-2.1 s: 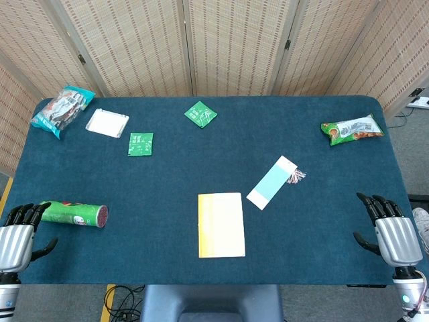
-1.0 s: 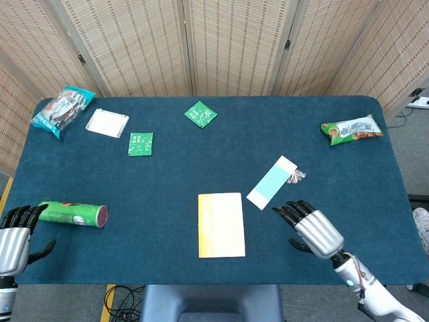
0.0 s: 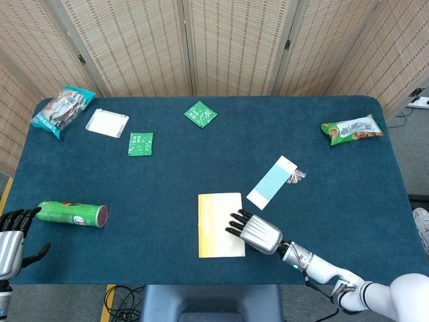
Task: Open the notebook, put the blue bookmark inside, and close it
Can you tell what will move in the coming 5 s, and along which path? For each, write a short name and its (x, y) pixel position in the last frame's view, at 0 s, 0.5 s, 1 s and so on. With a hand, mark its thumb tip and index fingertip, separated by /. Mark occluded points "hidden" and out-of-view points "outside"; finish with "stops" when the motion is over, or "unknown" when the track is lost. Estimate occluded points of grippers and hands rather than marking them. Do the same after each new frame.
yellow and white notebook: (221, 225) (221, 225) (219, 224) (215, 220) (213, 220) (217, 220) (228, 225) (230, 227) (225, 228) (213, 233) (213, 233)
right robot hand: (247, 245)/(225, 229) (244, 244)/(223, 230) (240, 244)/(222, 232) (235, 244)/(221, 232) (231, 242)/(219, 232) (230, 239)/(221, 230) (233, 240)/(223, 232) (220, 244)/(209, 241) (202, 250)/(184, 251) (186, 246)/(157, 239) (197, 232)/(169, 217)

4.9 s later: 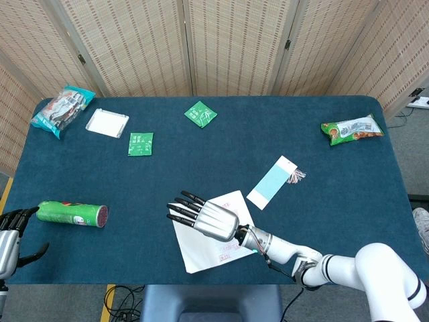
left robot hand: (48, 243)/(39, 207) (54, 243)/(46, 207) (53, 244)/(45, 209) (52, 246)/(44, 211) (52, 245)/(44, 210) (54, 245)/(46, 210) stops
right robot hand: (194, 229)/(167, 215) (212, 244)/(179, 223) (202, 246)/(175, 230) (202, 249)/(176, 235) (216, 225)/(190, 206) (256, 204)/(232, 178) (269, 196)/(249, 177) (270, 193)/(257, 180) (270, 191)/(259, 180) stops

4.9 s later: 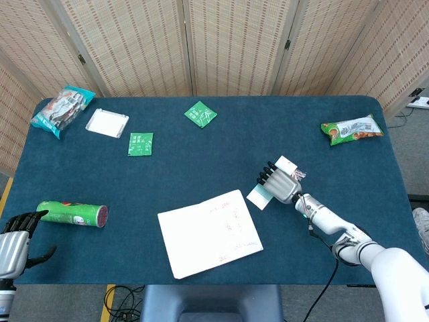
light blue bookmark with tassel: (272, 182) (272, 182) (271, 178) (242, 184) (229, 207) (220, 224) (219, 229) stops
right robot hand: (268, 189)/(257, 180) (267, 188)/(257, 180) (266, 185)/(256, 175) (237, 191)/(226, 185) (225, 216)/(214, 215) (219, 235)/(207, 237) (219, 241)/(207, 242) (219, 239)/(207, 241) (221, 240)/(205, 242) (224, 235)/(203, 234) (227, 231)/(201, 223)

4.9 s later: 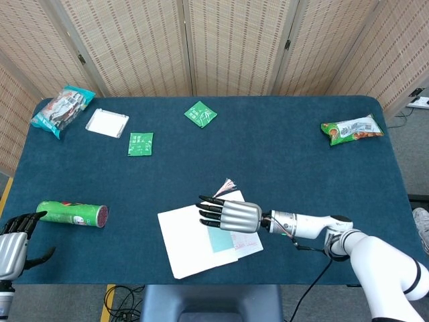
left robot hand: (55, 248)/(47, 212) (60, 246)/(53, 211) (62, 246)/(56, 212) (62, 248)/(55, 213) (61, 248)/(53, 213) (59, 249)/(52, 214) (58, 249)/(51, 214) (59, 247)/(52, 212) (70, 238)/(67, 203) (86, 229)/(86, 196) (106, 229)/(112, 195)
right robot hand: (227, 227)/(200, 221) (231, 244)/(204, 231) (238, 258)/(202, 238) (239, 267)/(202, 247) (235, 267)/(199, 248) (233, 263)/(197, 245) (232, 260)/(197, 241) (236, 258)/(201, 240) (249, 242)/(216, 219) (256, 224)/(227, 199) (261, 210)/(237, 185)

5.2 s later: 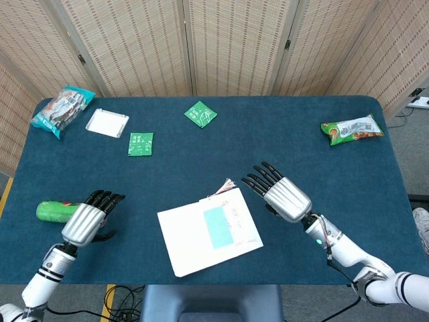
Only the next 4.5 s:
yellow and white notebook: (209, 231) (209, 231) (210, 231) (214, 229) (228, 225) (231, 223) stops
left robot hand: (116, 231)/(125, 196) (140, 236)/(156, 202) (160, 239)/(176, 206) (174, 231)/(191, 189) (200, 217)/(209, 176) (212, 214)/(222, 174) (214, 220)/(225, 182) (200, 214)/(208, 175) (160, 202)/(159, 160) (124, 201)/(117, 160)
right robot hand: (265, 205)/(241, 179) (272, 204)/(249, 174) (277, 202)/(256, 171) (285, 196)/(267, 162) (286, 191)/(269, 157) (283, 190)/(267, 156) (283, 191)/(267, 157) (283, 197)/(266, 164) (299, 204)/(284, 170) (324, 205)/(314, 169)

